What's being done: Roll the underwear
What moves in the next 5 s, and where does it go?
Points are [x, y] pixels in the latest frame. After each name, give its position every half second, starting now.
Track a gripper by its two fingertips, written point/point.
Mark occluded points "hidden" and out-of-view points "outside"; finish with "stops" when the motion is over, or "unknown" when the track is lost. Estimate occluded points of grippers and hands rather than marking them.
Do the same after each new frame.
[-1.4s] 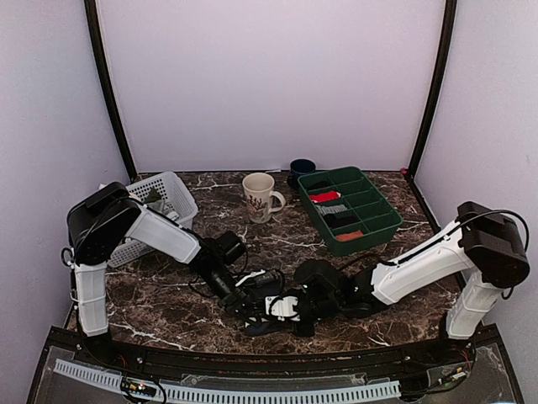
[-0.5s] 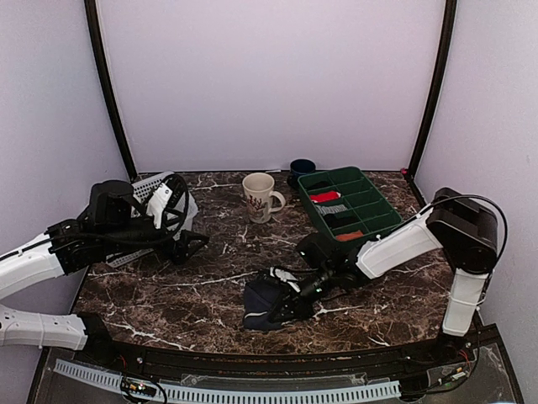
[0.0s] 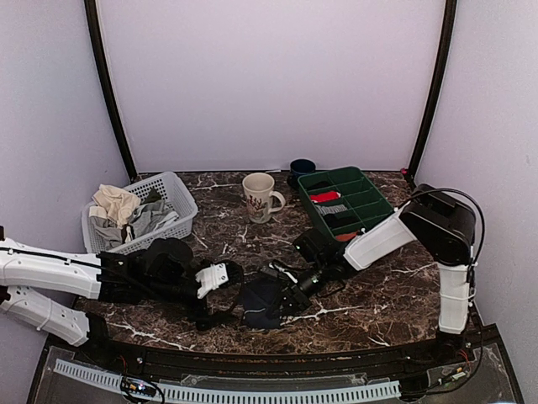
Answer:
navy underwear: [261, 304] [259, 304] [257, 305] [258, 307] [261, 311] [257, 311] [252, 306] [245, 306] [248, 311] [260, 312] [268, 316]
robot's left gripper: [229, 282]/[237, 318] [263, 307]/[262, 330] [263, 313]/[263, 315] [259, 312]/[260, 313] [260, 314]/[260, 315] [258, 311]/[258, 313] [227, 265]/[232, 279] [235, 296]/[237, 318] [248, 310]/[249, 322] [257, 316]/[257, 318] [263, 319]/[263, 320]
robot's right gripper: [269, 317]/[269, 316] [270, 315]/[270, 315] [272, 315]/[272, 313] [286, 309]/[288, 297] [267, 328]/[268, 310] [265, 322]/[265, 321] [260, 316]/[260, 315] [257, 314]/[257, 313] [263, 314]/[264, 314] [281, 306]/[288, 300] [275, 325]/[276, 305]

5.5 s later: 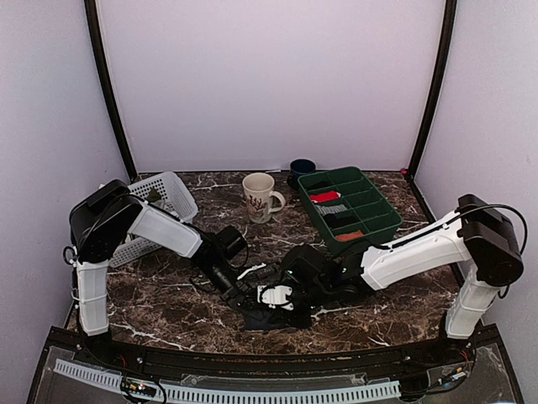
navy underwear: [266, 317] [264, 315] [263, 314] [263, 313] [267, 313] [272, 313] [272, 315] [274, 315] [276, 313] [298, 264] [333, 185]
robot's left gripper: [261, 318]/[261, 319] [239, 275]/[243, 282] [246, 288]/[248, 307] [259, 295]/[260, 312] [267, 308]/[267, 311] [267, 307]/[267, 309] [269, 309]/[270, 310] [269, 308]/[269, 309] [262, 299]/[265, 306] [227, 237]/[243, 256] [198, 203]/[228, 215]
robot's right gripper: [270, 320]/[270, 318] [269, 314]/[269, 311] [268, 310]/[268, 309] [268, 311]/[268, 310] [279, 308]/[282, 301] [291, 301]/[296, 284] [272, 325]/[274, 302] [273, 325]/[274, 304] [275, 316]/[275, 311] [297, 276]/[300, 271] [339, 168]/[345, 168]

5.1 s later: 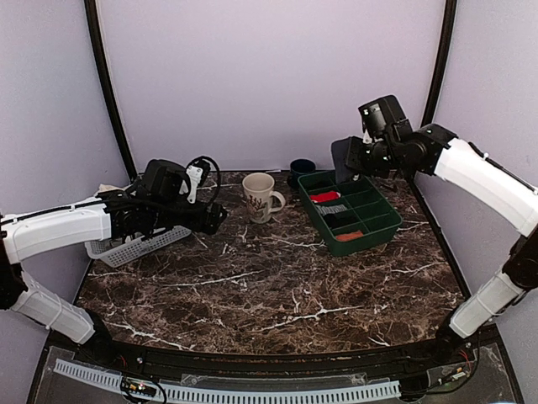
navy underwear: [345, 160] [371, 196] [382, 215] [381, 219] stops
robot's right gripper: [347, 161]/[353, 163] [385, 196]/[390, 199] [387, 212]/[391, 215] [379, 218]/[382, 221] [379, 226]/[383, 229] [375, 227]/[380, 233] [375, 218]/[385, 229] [373, 202]/[387, 218] [373, 201]/[387, 217] [372, 188]/[386, 206] [373, 192]/[387, 208]

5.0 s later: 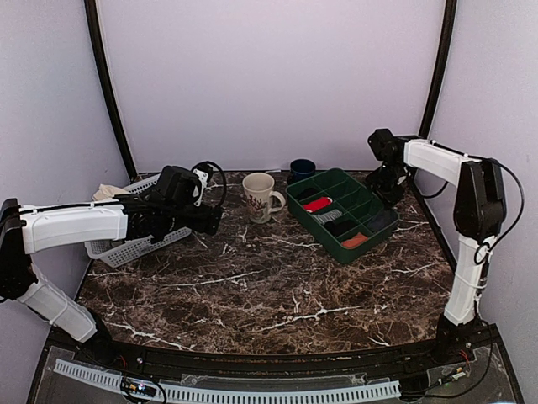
robot's right gripper: [373, 192]/[387, 208] [372, 198]/[385, 213] [370, 205]/[384, 220] [371, 194]/[386, 209] [369, 197]/[383, 213] [369, 201]/[383, 216] [374, 189]/[392, 208] [367, 189]/[386, 210] [363, 194]/[381, 214] [360, 204]/[378, 223] [360, 197]/[378, 216]

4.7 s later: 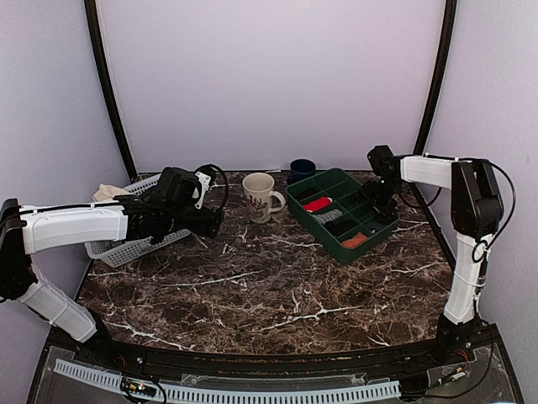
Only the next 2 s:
robot's left gripper: [191, 203]/[222, 217] [191, 203]/[222, 217] [191, 203]/[222, 217] [193, 196]/[224, 207] [186, 170]/[216, 171]
robot's right gripper: [360, 203]/[378, 221] [356, 200]/[375, 218] [370, 198]/[389, 216] [366, 170]/[387, 193] [371, 143]/[393, 163]

